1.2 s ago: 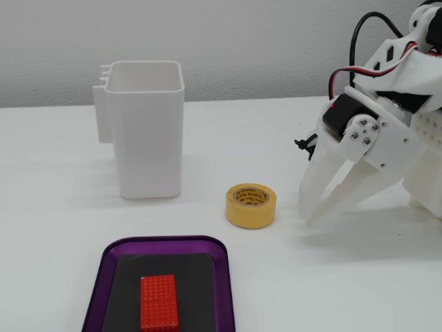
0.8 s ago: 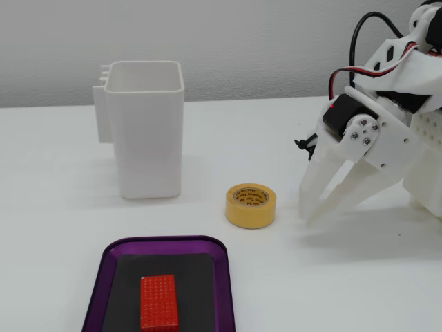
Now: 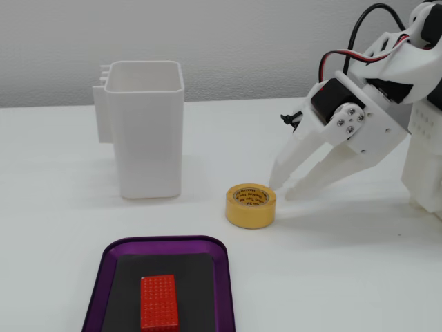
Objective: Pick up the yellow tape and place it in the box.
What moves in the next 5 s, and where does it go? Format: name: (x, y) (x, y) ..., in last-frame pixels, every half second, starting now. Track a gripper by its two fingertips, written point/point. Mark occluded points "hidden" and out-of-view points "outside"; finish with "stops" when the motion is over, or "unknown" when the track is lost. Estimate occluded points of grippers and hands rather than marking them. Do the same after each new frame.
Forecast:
yellow tape roll: (251, 205) (251, 205) (251, 205) (251, 205) (240, 158) (216, 179) (189, 218) (167, 252) (164, 261) stops
gripper: (303, 146)/(301, 142) (301, 140)/(296, 131) (280, 158)/(274, 151) (273, 172)/(269, 164) (273, 159)/(272, 158) (239, 133)/(238, 133) (210, 218)/(210, 218) (204, 228)/(202, 224) (204, 180)/(195, 168) outside (306, 122)/(295, 113)

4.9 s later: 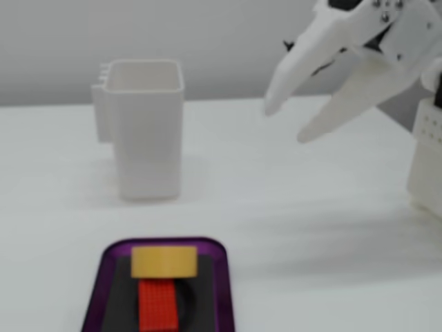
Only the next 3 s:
gripper: (305, 94)/(293, 87) (319, 188)/(309, 177) (326, 194)/(325, 193) stops

